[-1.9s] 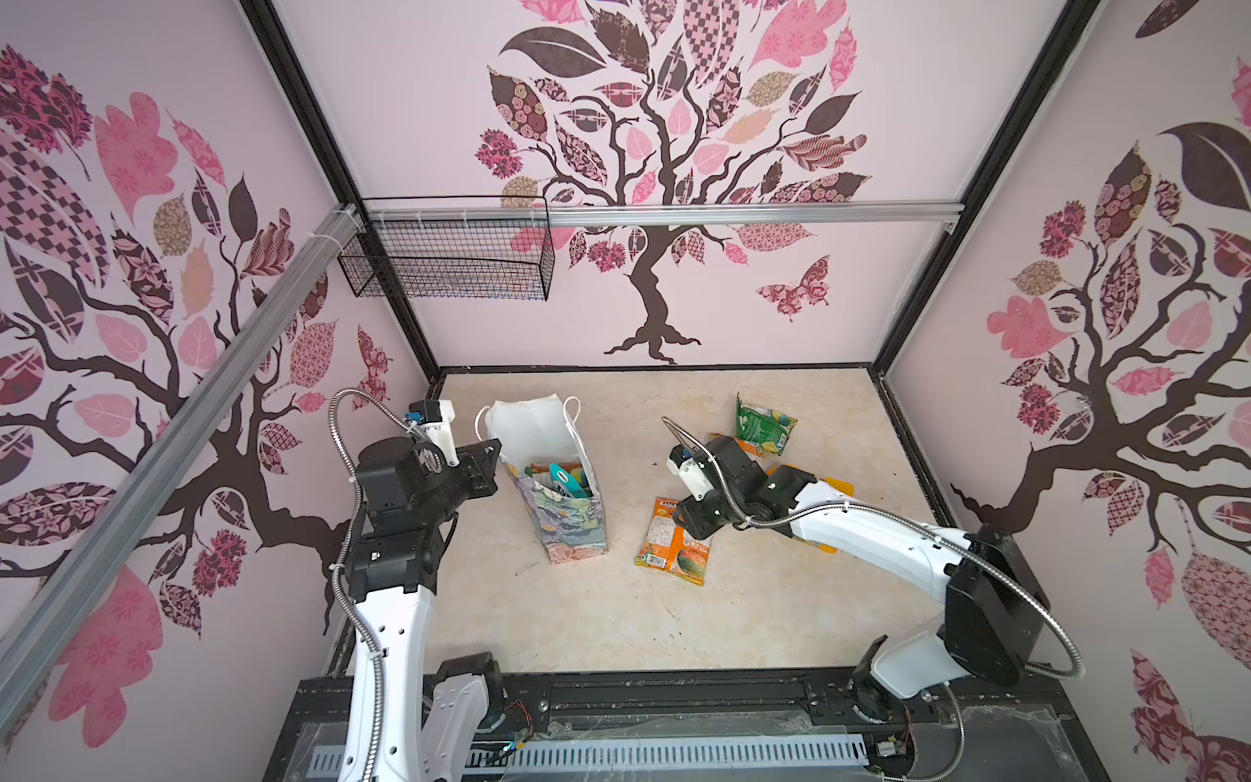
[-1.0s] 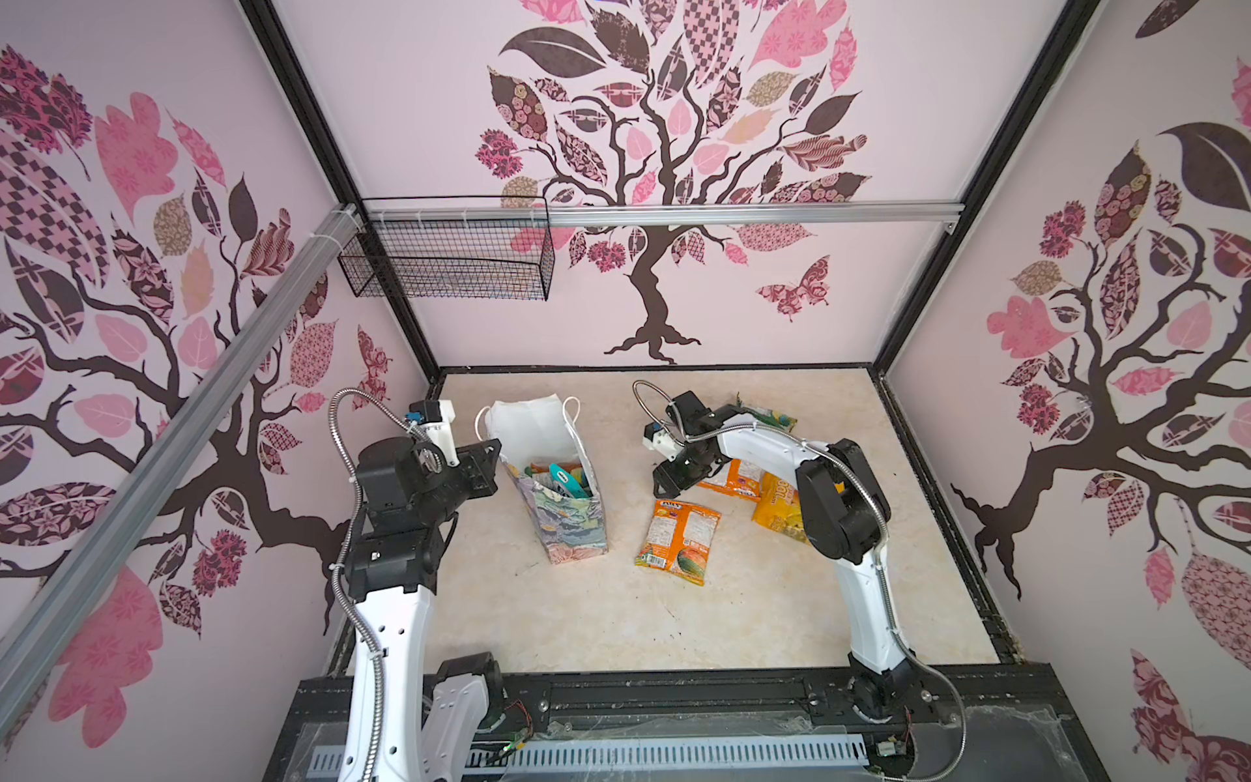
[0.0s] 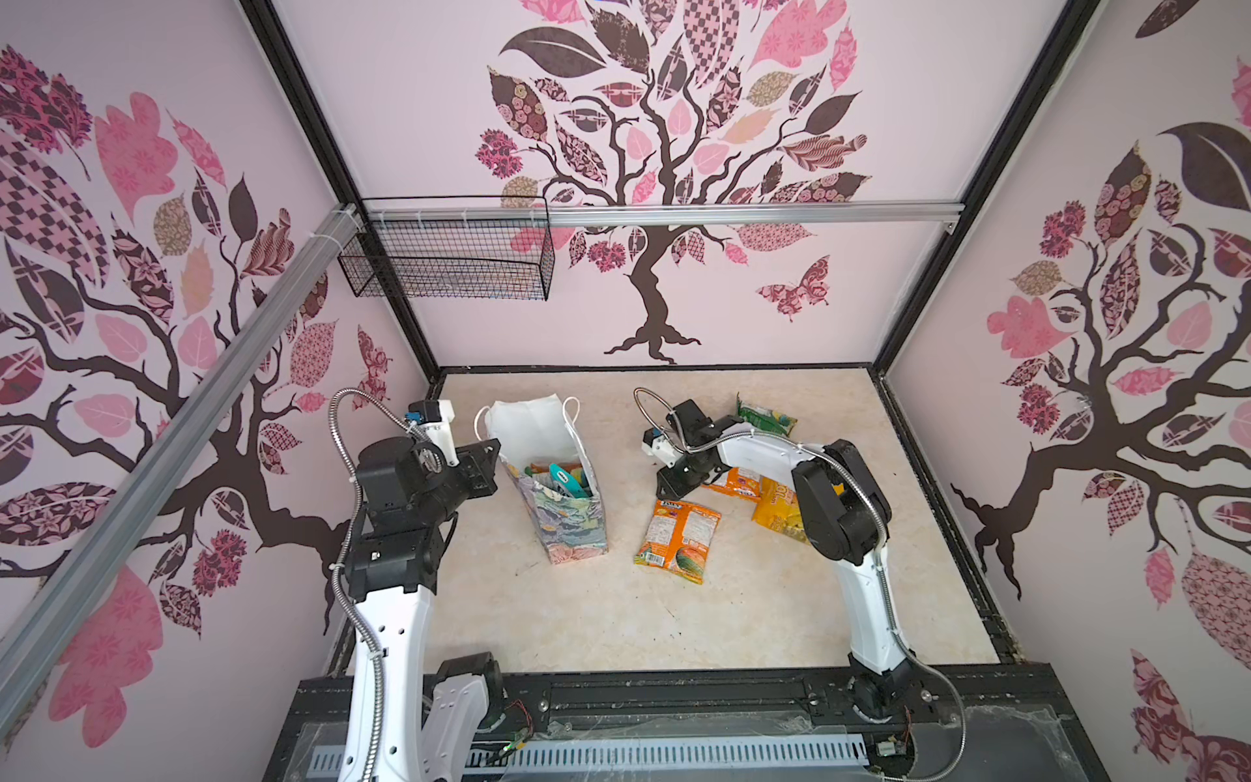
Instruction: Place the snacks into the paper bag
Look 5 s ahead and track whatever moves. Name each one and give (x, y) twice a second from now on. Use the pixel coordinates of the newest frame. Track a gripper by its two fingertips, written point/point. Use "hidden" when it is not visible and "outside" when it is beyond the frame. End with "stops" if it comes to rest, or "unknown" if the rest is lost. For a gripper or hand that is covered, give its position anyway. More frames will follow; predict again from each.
orange Fox's candy packet: (678, 540) (676, 542) (686, 536) (688, 497) (666, 478) (663, 475) (663, 475) (662, 475) (662, 474) (668, 472) (667, 459)
right gripper: (659, 497)/(665, 502) (670, 493)/(676, 499) (694, 489)/(700, 495) (682, 454)/(688, 459) (672, 400)/(681, 411) (679, 491)/(692, 512) (675, 501)/(684, 518) (676, 494)/(681, 506) (680, 489)/(682, 496) (680, 478)/(682, 484) (682, 455)/(684, 461)

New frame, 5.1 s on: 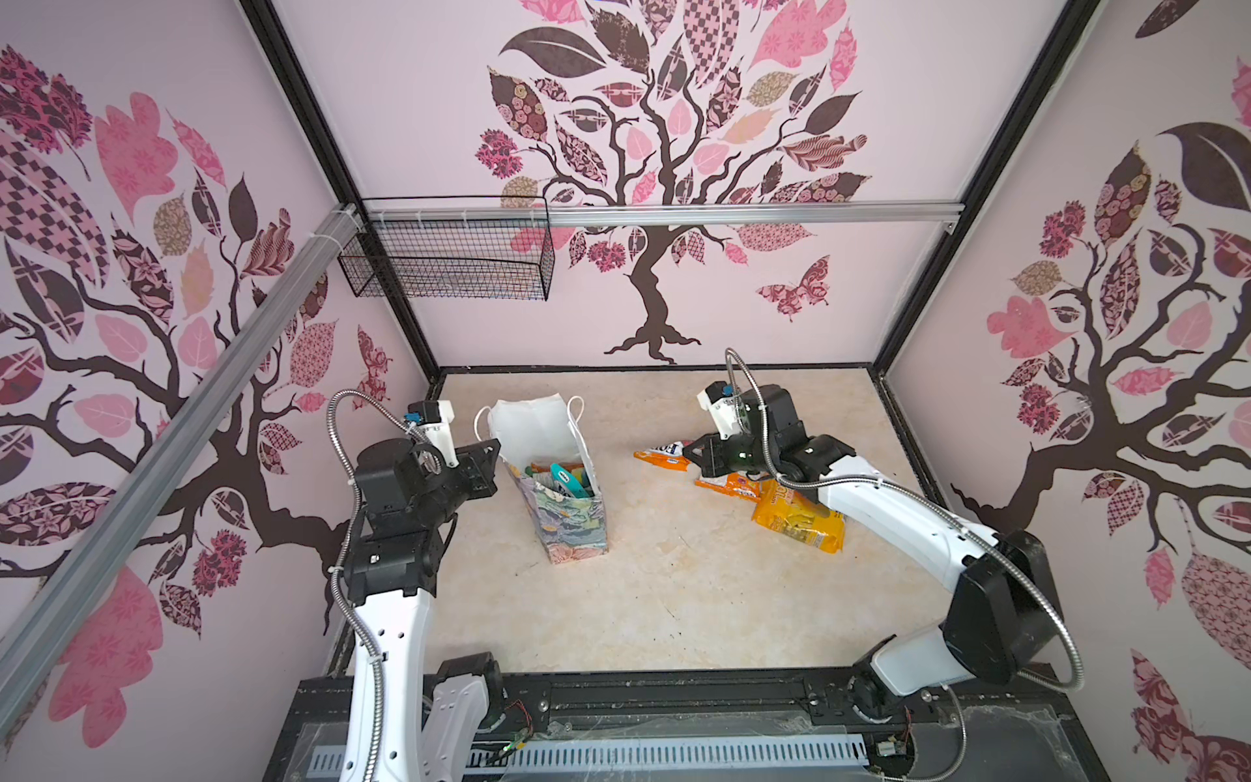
orange Fox's candy packet: (667, 457) (633, 430) (607, 422) (556, 427) (515, 431) (504, 426) (511, 423) (530, 414) (524, 428) stops
right gripper: (682, 452)/(684, 457) (655, 422)/(657, 428) (631, 412)/(633, 417) (577, 416)/(579, 421) (529, 419)/(531, 425) (521, 414)/(523, 420) (530, 412)/(532, 417) (541, 403)/(543, 409) (541, 416)/(543, 422) (549, 416)/(551, 422) (542, 424)/(548, 435)

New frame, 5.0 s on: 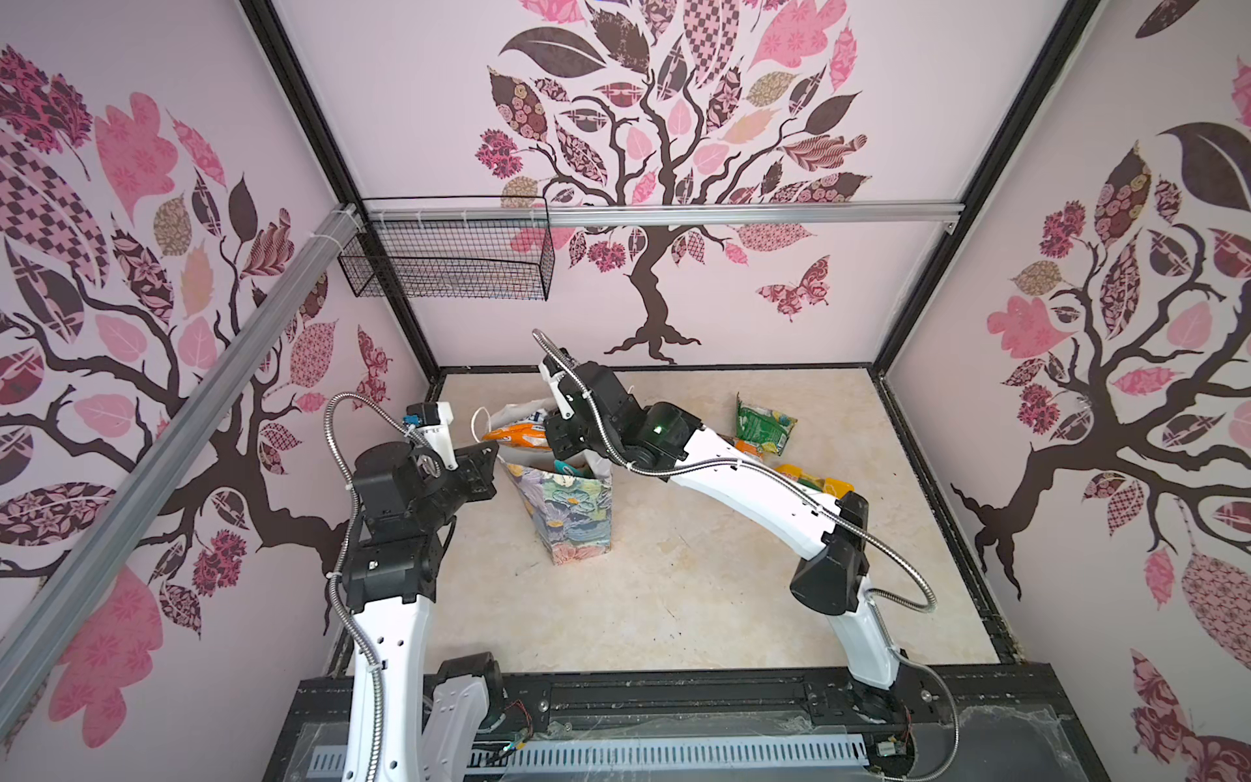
orange Fox's candy packet: (526, 434) (536, 445) (546, 457) (553, 464) (561, 452) (591, 432) (599, 449) (587, 455) stops
floral paper bag: (557, 479) (556, 479) (556, 479) (556, 478) (563, 470) (582, 457) (586, 478) stops
left gripper: (498, 444)/(497, 452) (498, 444)/(497, 452) (498, 444)/(497, 452) (499, 440)/(498, 448) (511, 421)/(510, 428) (535, 398)/(535, 404) (529, 407)/(528, 414) (518, 407)/(515, 418) (513, 417)/(509, 430) (510, 421)/(507, 432) (513, 408)/(511, 417)
right gripper: (541, 424)/(547, 436) (555, 423)/(562, 435) (569, 421)/(576, 433) (581, 416)/(588, 428) (594, 405)/(600, 417) (615, 405)/(621, 417) (613, 406)/(619, 413) (611, 409)/(615, 415) (610, 411)/(614, 416) (613, 411)/(617, 416) (624, 415)/(628, 421)

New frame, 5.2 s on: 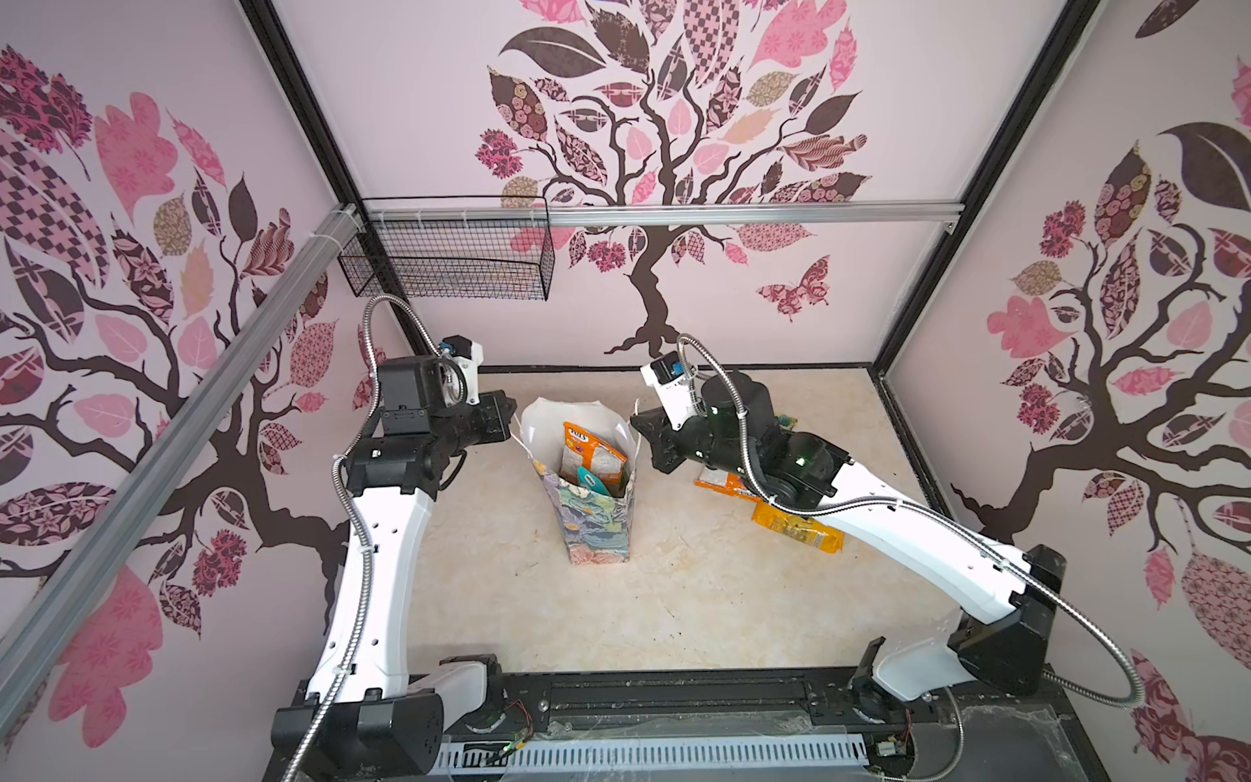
orange and white snack packet: (735, 467) (735, 467) (735, 467) (735, 467) (735, 467) (735, 467) (736, 469) (735, 473) (728, 471) (717, 460) (706, 450)
right gripper: (629, 418)/(633, 424) (643, 428)/(659, 424) (697, 454)/(709, 471) (697, 478)/(710, 500) (686, 486)/(700, 508) (682, 487)/(697, 508) (681, 488)/(696, 508) (688, 483)/(698, 496) (697, 465)/(702, 471) (698, 441)/(702, 447) (700, 416)/(702, 422)

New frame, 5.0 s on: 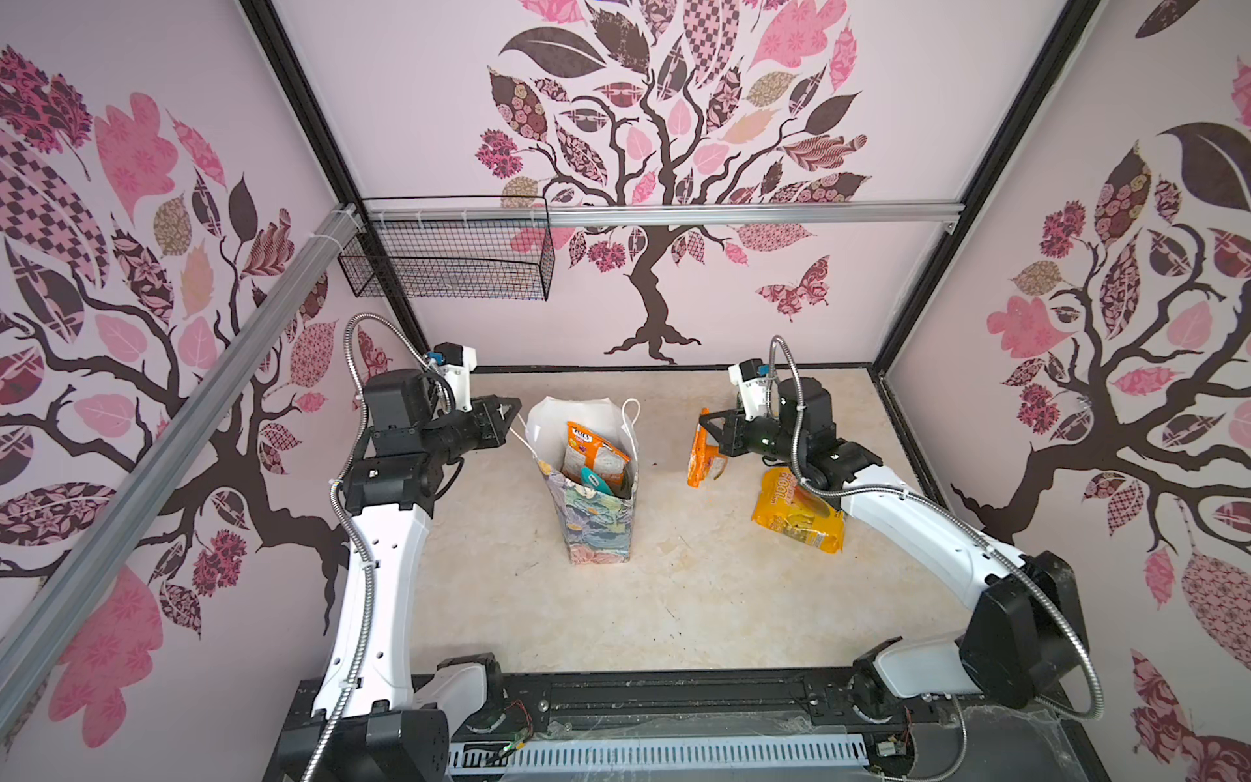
orange and white snack packet: (706, 450) (702, 415) (698, 380) (675, 377) (640, 397) (604, 416) (597, 436) (608, 453) (617, 458) (615, 463) (601, 475)
right gripper: (700, 416)/(702, 422) (701, 379)/(703, 385) (703, 341)/(705, 347) (680, 337)/(682, 343) (640, 354)/(642, 359) (600, 371)/(602, 376) (589, 391)/(591, 397) (596, 410)/(598, 416) (605, 416)/(608, 423) (609, 411)/(615, 422) (608, 401)/(617, 414)

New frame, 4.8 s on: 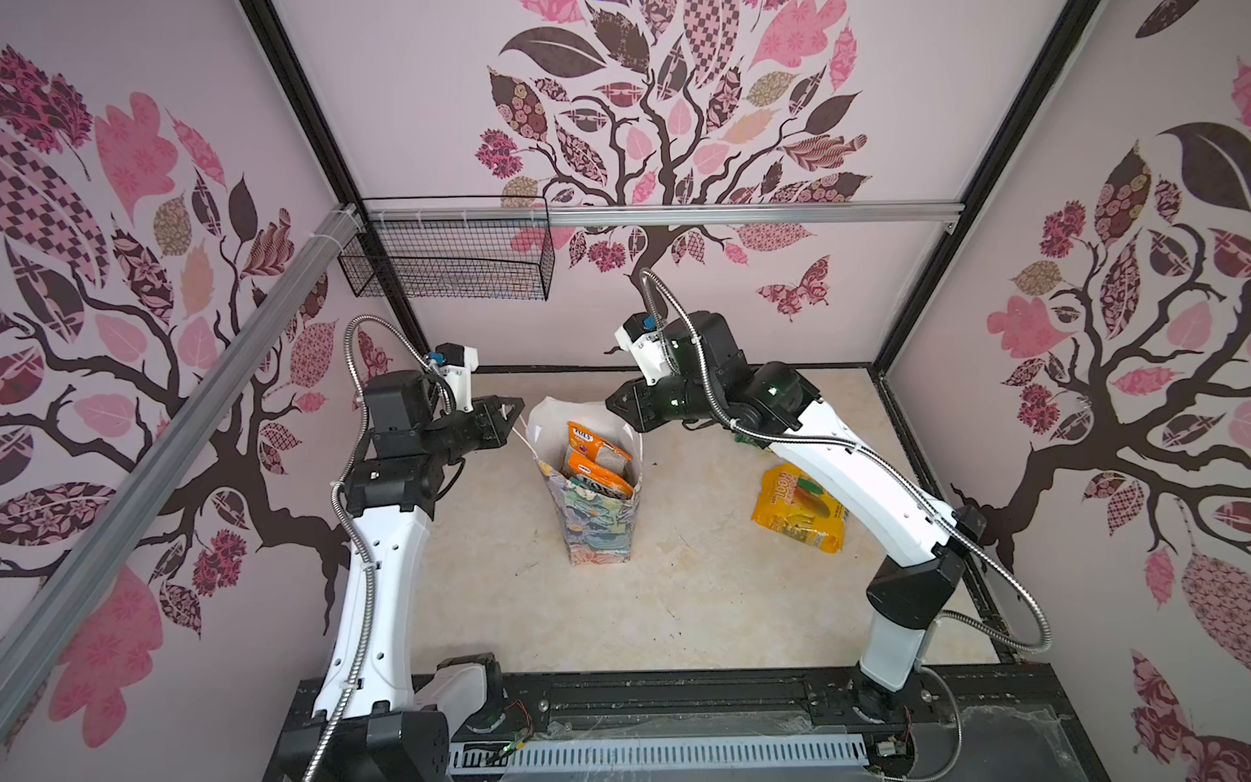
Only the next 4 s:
right gripper: (606, 399)/(614, 411) (612, 405)/(622, 418) (643, 426)/(651, 440) (677, 414)/(682, 429) (710, 401)/(712, 419) (737, 392)/(737, 411) (738, 397)/(738, 415) (730, 407)/(730, 419) (715, 416)/(715, 424)

